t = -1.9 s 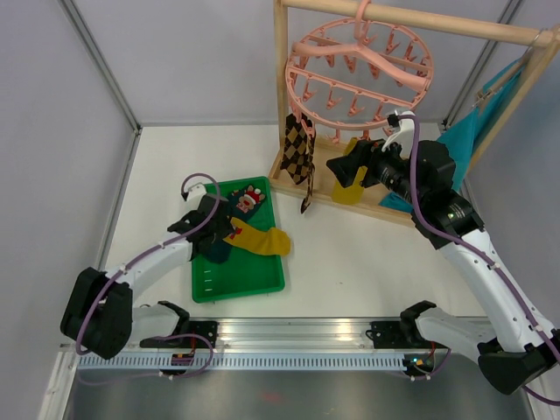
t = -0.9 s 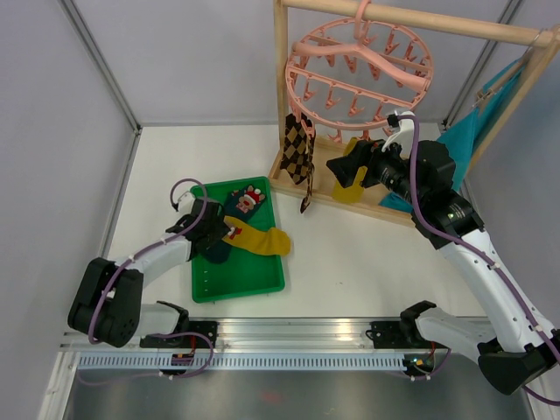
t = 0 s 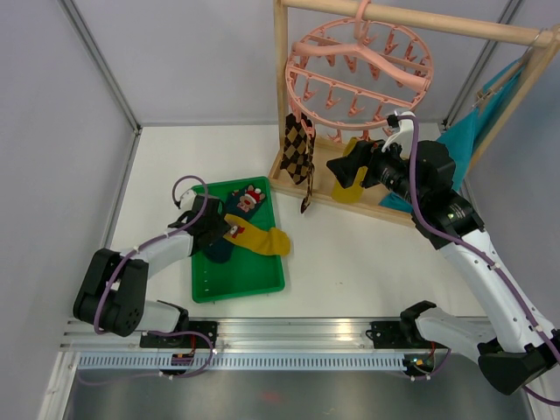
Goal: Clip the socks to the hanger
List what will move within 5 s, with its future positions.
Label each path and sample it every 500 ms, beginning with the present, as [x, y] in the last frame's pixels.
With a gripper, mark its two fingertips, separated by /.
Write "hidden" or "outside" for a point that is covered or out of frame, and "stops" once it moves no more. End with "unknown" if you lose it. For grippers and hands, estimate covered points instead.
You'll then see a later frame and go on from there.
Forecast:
yellow sock: [258, 237] [258, 236] [257, 231] [257, 222] [257, 213] [252, 201] stops
robot's left gripper: [219, 233]/[226, 226] [223, 223]/[223, 223] [222, 209]/[222, 209] [221, 198]/[221, 198] [233, 190]/[233, 190] [239, 177]/[239, 177] [239, 176]/[239, 176] [240, 177]/[240, 177] stops
robot's right gripper: [329, 162]/[355, 155] [330, 161]/[356, 155] [332, 162]/[359, 156] [339, 158]/[367, 153] [352, 154]/[383, 151] [373, 163]/[408, 164] [375, 155]/[408, 156] [372, 136]/[404, 133] [370, 130]/[396, 126] [379, 127]/[387, 126] [375, 129]/[386, 128]

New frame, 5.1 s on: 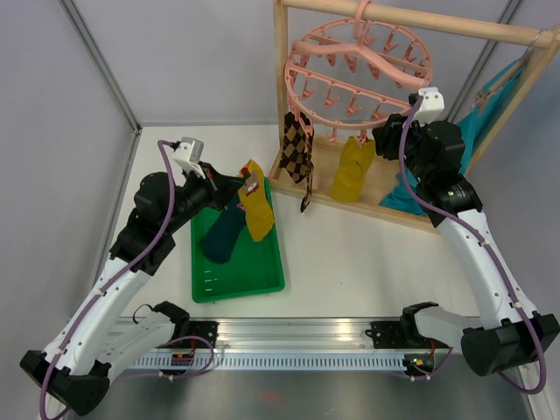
yellow sock: [255, 201] [257, 197] [257, 196] [257, 196] [257, 196] [262, 198] [287, 204] [324, 201] [330, 185] stops
yellow sock: [353, 169] [350, 170] [348, 169] [348, 170] [347, 168] [345, 167] [331, 164] [322, 162] [323, 162] stops
brown argyle sock: [295, 147] [294, 146] [292, 145] [293, 145] [291, 143] [291, 139] [286, 129] stops
brown argyle sock: [308, 172] [305, 171] [304, 171] [304, 171] [303, 171] [302, 168] [296, 161] [293, 157] stops
robot's left gripper: [243, 179]/[243, 179] [245, 174]/[245, 174] [245, 173]/[245, 173] [245, 173]/[245, 173] [245, 173]/[245, 173] [246, 174]/[246, 174] [276, 181]/[276, 181] [323, 176]/[323, 176] [333, 164]/[333, 164] stops
robot's right gripper: [374, 130]/[387, 128] [381, 127]/[401, 125] [374, 137]/[399, 132] [368, 131]/[393, 125] [368, 130]/[389, 125] [369, 129]/[378, 128] [348, 135]/[356, 133] [337, 138]/[345, 136] [340, 139]/[348, 138] [344, 138]/[352, 138] [348, 137]/[356, 137]

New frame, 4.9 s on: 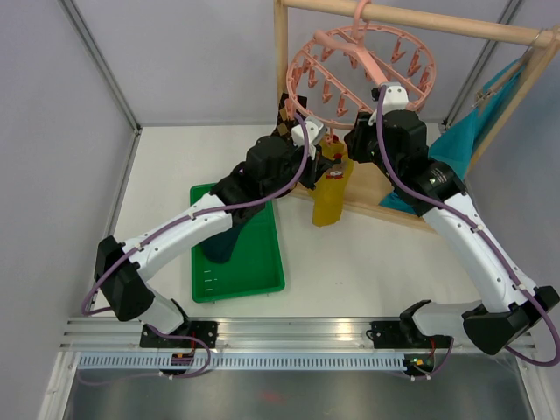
yellow sock: [331, 189] [331, 188] [330, 187] [332, 185] [336, 188] [336, 196] [334, 204] [333, 204] [332, 201] [324, 195] [321, 183]
robot's left gripper: [332, 162]/[332, 162] [336, 163]/[336, 163] [333, 161]/[333, 161] [335, 160]/[335, 160] [339, 163]/[339, 163] [336, 173]/[336, 173] [337, 177]/[337, 177] [338, 185]/[338, 185] [329, 173]/[329, 173] [322, 165]/[322, 165] [318, 162]/[318, 162]
robot's right gripper: [348, 137]/[356, 136] [348, 137]/[356, 137] [347, 138]/[355, 138] [342, 138]/[350, 138] [343, 138]/[351, 138] [346, 139]/[354, 139] [345, 139]/[353, 139] [334, 142]/[342, 141] [333, 143]/[340, 141] [339, 142]/[346, 141] [340, 141]/[348, 140]

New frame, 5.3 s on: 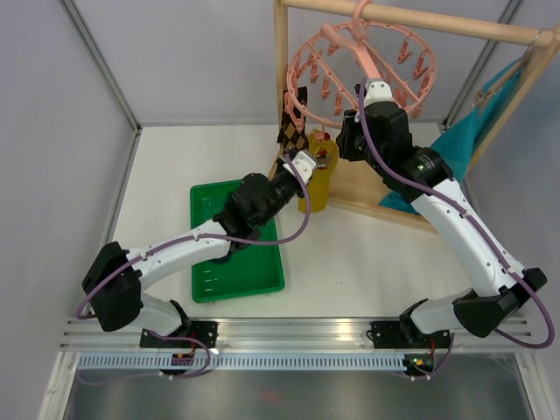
robot's left gripper: [317, 156]/[317, 156] [324, 165]/[324, 165] [325, 166]/[325, 166] [325, 163]/[325, 163] [323, 157]/[323, 157] [323, 153]/[323, 153] [325, 150]/[325, 150] [323, 151]/[323, 151] [320, 149]/[320, 149] [320, 150]/[320, 150] [313, 159]/[313, 159]

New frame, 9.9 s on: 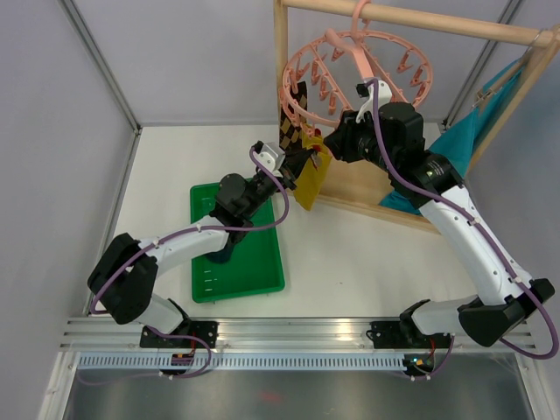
yellow sock: [312, 177] [312, 177] [317, 181] [318, 179] [323, 181] [324, 183] [324, 184] [324, 184] [323, 183] [319, 180] [319, 179]

